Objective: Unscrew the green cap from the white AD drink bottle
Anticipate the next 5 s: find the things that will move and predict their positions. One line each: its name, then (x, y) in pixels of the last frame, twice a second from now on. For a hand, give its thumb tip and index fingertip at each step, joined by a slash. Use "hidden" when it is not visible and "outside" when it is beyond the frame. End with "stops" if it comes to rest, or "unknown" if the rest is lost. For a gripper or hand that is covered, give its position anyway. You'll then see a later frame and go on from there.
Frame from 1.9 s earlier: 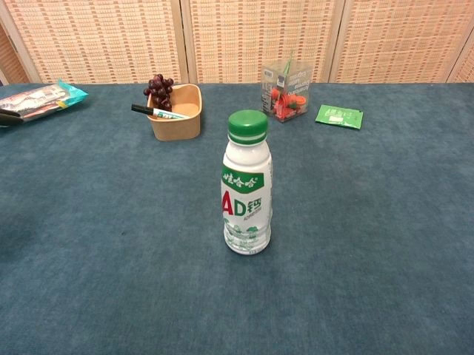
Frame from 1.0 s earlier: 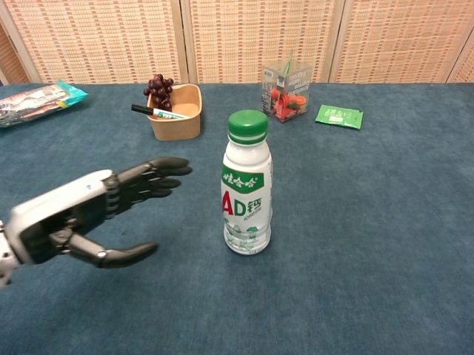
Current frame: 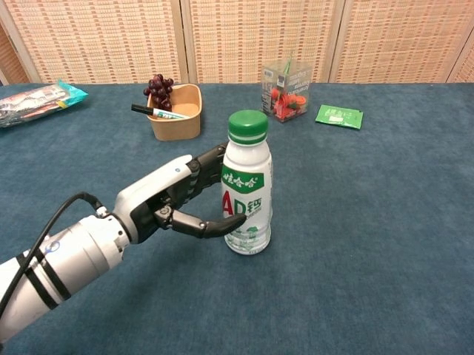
white AD drink bottle: (247, 192) (253, 192) (254, 195) (249, 192) (248, 190) (251, 192) (254, 194) (257, 195) stops
green bottle cap: (247, 124) (260, 123) (259, 126) (252, 122) (255, 120) (260, 123) (265, 125) (271, 125) (268, 126) (274, 127) (275, 125)
left robot hand: (246, 217)/(254, 149) (267, 211)/(269, 156) (271, 211)/(272, 168) (268, 205)/(269, 172) (268, 203)/(268, 175) (273, 205)/(272, 179) (277, 208)/(276, 183) (279, 209)/(279, 187) stops
right robot hand: outside outside outside (399, 161)/(346, 113) (355, 159)/(304, 113) (315, 161)/(268, 113) (300, 167)/(251, 119) (297, 165)/(242, 113) (313, 155)/(257, 99) (313, 167)/(254, 110) (312, 180)/(248, 121)

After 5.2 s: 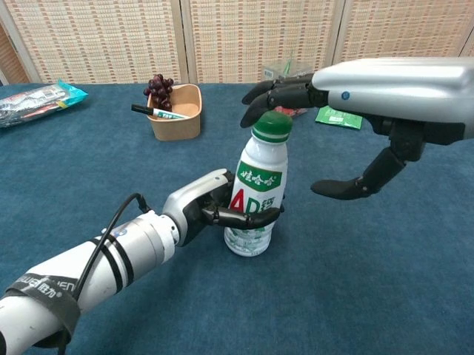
white AD drink bottle: (258, 194) (256, 193) (256, 196) (261, 199) (262, 200) (264, 202) (267, 202) stops
green bottle cap: (273, 124) (268, 124) (266, 127) (274, 132) (277, 131) (281, 134) (290, 133) (292, 132) (291, 136) stops
left robot hand: (280, 211)/(280, 189) (279, 210)/(279, 189) (280, 213)/(281, 194) (285, 219)/(285, 200) (286, 220)/(286, 202) (288, 222)/(287, 204) (291, 223)/(289, 205) (292, 224)/(289, 206) (291, 227)/(289, 208) stops
right robot hand: (311, 187)/(242, 126) (329, 168)/(271, 110) (324, 175)/(267, 115) (312, 188)/(247, 129) (313, 181)/(251, 126) (317, 161)/(273, 119) (307, 164)/(272, 133) (306, 165)/(267, 133) (315, 155)/(269, 114) (311, 167)/(263, 126) (302, 155)/(259, 117)

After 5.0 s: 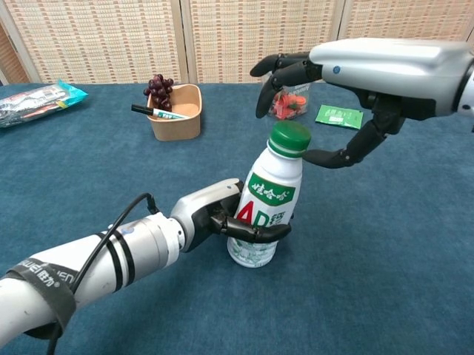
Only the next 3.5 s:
white AD drink bottle: (267, 205) (264, 204) (264, 205) (262, 201) (248, 185) (237, 172) (217, 170) (196, 180)
green bottle cap: (290, 136) (284, 133) (282, 154) (203, 303) hidden hidden hidden hidden
left robot hand: (290, 228)/(289, 210) (289, 228)/(288, 211) (289, 230)/(287, 212) (286, 226)/(285, 209) (275, 210)/(272, 187) (263, 202)/(258, 156) (231, 198)/(240, 140) (193, 208)/(215, 149)
right robot hand: (303, 155)/(259, 116) (289, 157)/(256, 129) (295, 146)/(263, 118) (312, 141)/(271, 99) (348, 129)/(295, 51) (356, 128)/(303, 50) (363, 128)/(309, 48) (369, 133)/(314, 54)

